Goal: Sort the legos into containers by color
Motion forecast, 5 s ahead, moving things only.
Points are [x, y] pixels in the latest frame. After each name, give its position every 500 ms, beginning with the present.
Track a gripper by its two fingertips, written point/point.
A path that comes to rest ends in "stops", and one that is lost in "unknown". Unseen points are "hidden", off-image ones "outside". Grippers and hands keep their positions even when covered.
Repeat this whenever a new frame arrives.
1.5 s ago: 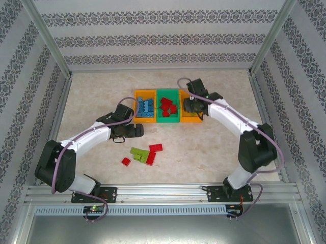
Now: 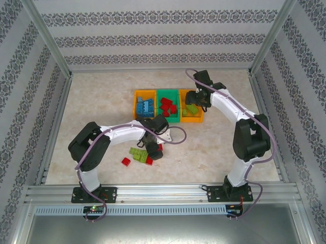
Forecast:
long red lego brick: [156, 148] [158, 146] [160, 144] [166, 124] hidden [162, 107] stops
long red lego brick: [150, 158] [150, 158] [150, 158] [150, 158] [150, 158] [150, 158] [150, 158] [150, 158] [153, 157] [161, 143] [168, 117]
robot's left gripper: [152, 142]/[157, 156] [157, 143]/[159, 150] [162, 141]/[164, 145] [167, 120]/[170, 124] [165, 97]/[170, 100] [158, 96]/[174, 99] [145, 88]/[162, 88] [136, 92]/[153, 91] [135, 94]/[152, 93] [133, 96]/[150, 95] [122, 116]/[140, 116]
robot's right gripper: [190, 101]/[202, 103] [197, 104]/[210, 106] [202, 112]/[215, 115] [204, 116]/[218, 119] [200, 122]/[212, 125] [183, 132]/[195, 135] [147, 146]/[160, 146] [146, 155]/[157, 154] [150, 156]/[155, 156] [158, 151]/[163, 151] [167, 109]/[172, 109]

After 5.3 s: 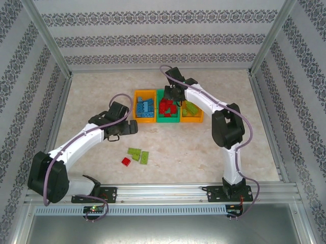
robot's left gripper: [115, 130]/[133, 128] [111, 157]/[128, 149] [116, 168]/[130, 157] [119, 169]/[129, 160] [119, 169]/[125, 164] [124, 152]/[129, 148] [155, 108]/[160, 106] [167, 97]/[174, 96] [166, 100]/[177, 97] [166, 100]/[177, 97] [163, 99]/[178, 95]
robot's right gripper: [168, 96]/[173, 97] [165, 94]/[174, 95] [163, 93]/[174, 94] [167, 87]/[179, 90] [169, 93]/[181, 95] [177, 105]/[189, 107] [181, 128]/[194, 127] [159, 154]/[172, 144] [142, 158]/[154, 149] [145, 158]/[155, 151] [158, 154]/[165, 150]

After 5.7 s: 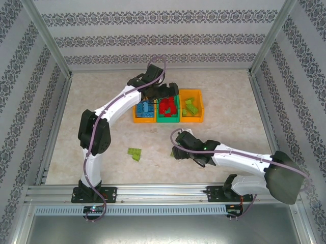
long green lego brick: [175, 151] [175, 151] hidden hidden hidden hidden [193, 104] stops
small square green lego brick: [136, 157] [136, 157] [136, 157] [136, 157] [136, 157] [136, 157] [136, 157] [136, 157] [137, 157] [141, 155] [143, 155]
robot's left gripper: [159, 97]/[175, 93] [144, 99]/[162, 96] [125, 108]/[144, 106] [118, 113]/[136, 111] [115, 120]/[134, 118] [118, 136]/[136, 132] [125, 155]/[142, 149] [129, 163]/[145, 158] [134, 160]/[143, 157] [138, 158]/[143, 157] [144, 156]/[148, 155]
robot's right gripper: [177, 150]/[189, 147] [176, 150]/[189, 153] [170, 152]/[182, 155] [176, 153]/[182, 154] [192, 124]/[197, 125] [188, 103]/[193, 103] [187, 104]/[196, 104] [186, 97]/[198, 98] [189, 98]/[201, 100] [192, 98]/[205, 100] [195, 100]/[207, 103]

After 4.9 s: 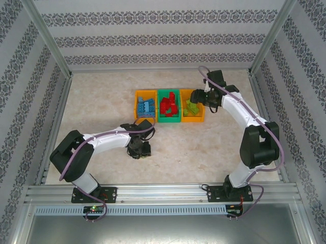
small square green lego brick: [143, 155] hidden hidden hidden hidden [190, 113] stops
long green lego brick: hidden hidden hidden [134, 150] [134, 150] [134, 150] [134, 150] [134, 150] [135, 148] [139, 148] [151, 148]
robot's left gripper: [143, 157]/[147, 156] [164, 137]/[168, 137] [189, 108]/[193, 108] [185, 106]/[196, 105] [174, 97]/[190, 95] [119, 108]/[134, 100] [96, 127]/[109, 115] [97, 131]/[110, 119] stops
robot's right gripper: [194, 99]/[206, 102] [199, 107]/[212, 110] [204, 126]/[217, 130] [202, 131]/[215, 135] [178, 139]/[191, 136] [141, 154]/[149, 139] [135, 158]/[138, 144] [134, 156]/[135, 144] [135, 151]/[136, 144] [139, 151]/[140, 146] [149, 150]/[151, 146]

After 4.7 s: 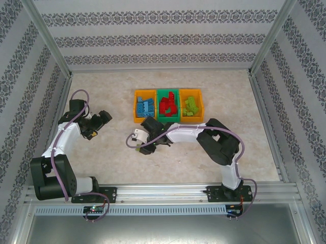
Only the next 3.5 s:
long green lego brick: [142, 148] [158, 147] [175, 133] [188, 112] [195, 108] [197, 111] stops
robot's left gripper: [97, 132]/[110, 120] [97, 132]/[109, 120] [95, 133]/[108, 122] [95, 133]/[108, 122] [93, 133]/[107, 122] [87, 129]/[102, 121] [90, 119]/[107, 116] [93, 117]/[111, 116]
robot's right gripper: [143, 151]/[144, 146] [157, 150]/[160, 147] [174, 136]/[177, 134] [190, 115]/[194, 113] [188, 105]/[199, 104] [208, 106]/[226, 105] [212, 114]/[230, 115] [214, 110]/[231, 111]

